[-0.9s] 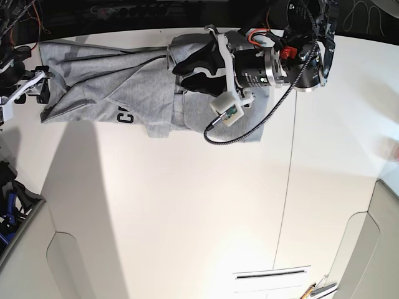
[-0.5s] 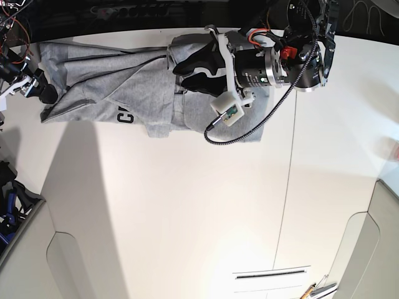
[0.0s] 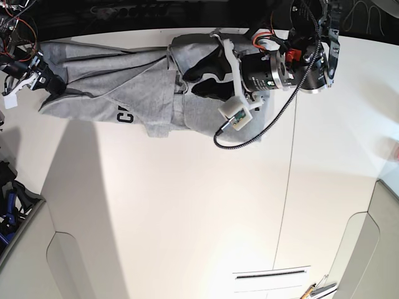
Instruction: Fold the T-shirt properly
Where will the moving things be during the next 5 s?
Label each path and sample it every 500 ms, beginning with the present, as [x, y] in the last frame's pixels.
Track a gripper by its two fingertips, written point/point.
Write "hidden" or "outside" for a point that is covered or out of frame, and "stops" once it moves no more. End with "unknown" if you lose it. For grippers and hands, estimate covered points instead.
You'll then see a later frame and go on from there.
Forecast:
grey T-shirt with black lettering: [160, 87] [160, 87] [186, 88] [213, 89] [213, 89] [214, 89] [217, 89] stops
robot's left gripper: [193, 89]/[184, 73] [248, 106]/[245, 103] [246, 90]/[245, 89] [246, 90]/[245, 89] [240, 91]/[239, 90] [280, 101]/[278, 100] [276, 93]/[275, 92] stops
robot's right gripper: [61, 89]/[59, 88] [56, 100]/[56, 100] [109, 123]/[108, 123] [209, 114]/[208, 115] [236, 100]/[235, 102] [242, 102]/[240, 103] [262, 99]/[260, 100] [281, 98]/[270, 110] [236, 126]/[236, 126] [212, 102]/[212, 102] [277, 61]/[277, 61]

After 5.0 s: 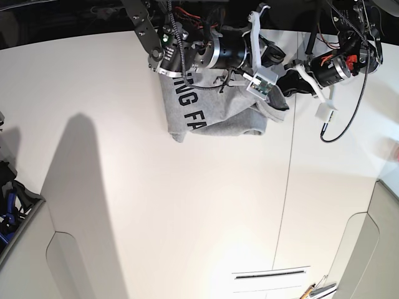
grey T-shirt with black lettering: [219, 87] [221, 86] [223, 84] [235, 87] [228, 95] [192, 109] [157, 123] [104, 125] [78, 114] stops
robot's left gripper: [275, 94]/[274, 93] [302, 113]/[301, 112] [236, 68]/[235, 67] [260, 103]/[259, 103] [258, 148]/[257, 147] [300, 162]/[299, 162] [319, 147]/[318, 147] [317, 145]/[316, 145] [316, 148]/[315, 148] [350, 134]/[350, 134] [368, 18]/[367, 18]
robot's right gripper: [277, 61]/[277, 61] [212, 132]/[212, 132] [176, 121]/[176, 121] [182, 95]/[182, 95] [190, 95]/[190, 96] [248, 102]/[247, 102] [189, 115]/[189, 115] [73, 111]/[73, 111] [62, 112]/[62, 112] [50, 125]/[50, 125] outside

